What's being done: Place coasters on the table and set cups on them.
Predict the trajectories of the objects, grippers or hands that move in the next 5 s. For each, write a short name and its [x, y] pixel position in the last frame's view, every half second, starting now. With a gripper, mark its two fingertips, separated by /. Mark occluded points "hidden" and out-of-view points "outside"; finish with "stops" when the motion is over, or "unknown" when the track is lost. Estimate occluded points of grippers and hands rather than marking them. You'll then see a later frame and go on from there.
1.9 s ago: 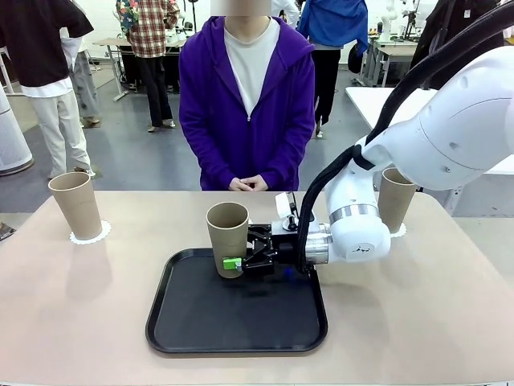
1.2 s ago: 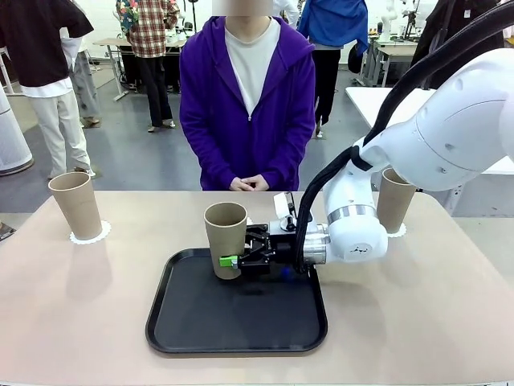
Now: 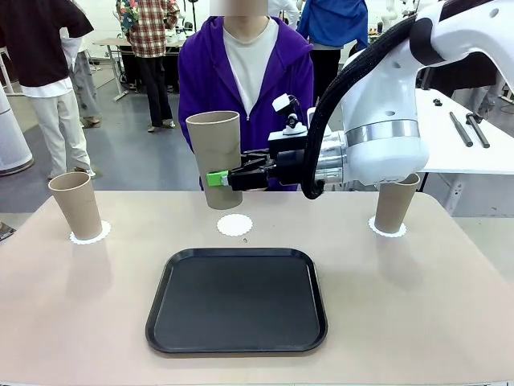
brown paper cup: [216, 159] [235, 145] [232, 151] [232, 167] [236, 181] [236, 189] [237, 189] [236, 192] [234, 196] stops
robot's right gripper: [219, 167]/[209, 179] [239, 143]/[234, 150] [224, 156]/[220, 166] [231, 167]/[228, 177] [233, 187]/[231, 199] [233, 193]/[232, 205] [235, 191]/[234, 205] [234, 197]/[233, 211] [231, 198]/[229, 212] [230, 201]/[229, 215] [231, 203]/[229, 218]

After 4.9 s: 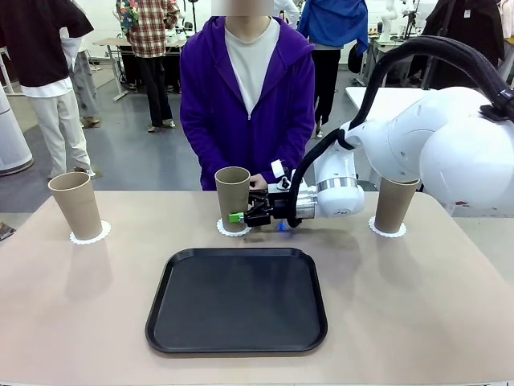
robot's right gripper: [231, 201]/[229, 217] [231, 205]/[229, 219] [236, 207]/[235, 221] [245, 206]/[243, 220] [278, 205]/[274, 216] [317, 179]/[297, 191] [302, 168]/[275, 178] [302, 168]/[275, 177] [302, 168]/[275, 178] [351, 168]/[323, 178] [428, 190]/[393, 195]

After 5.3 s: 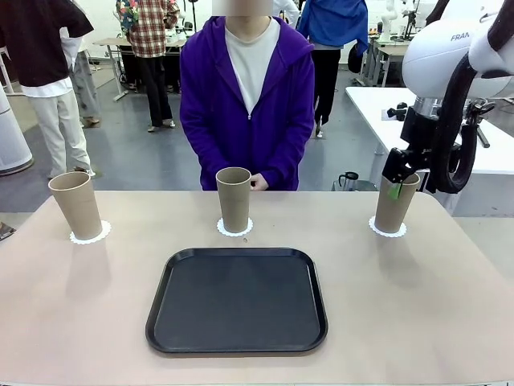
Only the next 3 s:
robot's right gripper: [430, 191]/[394, 196] [439, 194]/[419, 175] [485, 220]/[488, 180] [485, 250]/[489, 208] stops

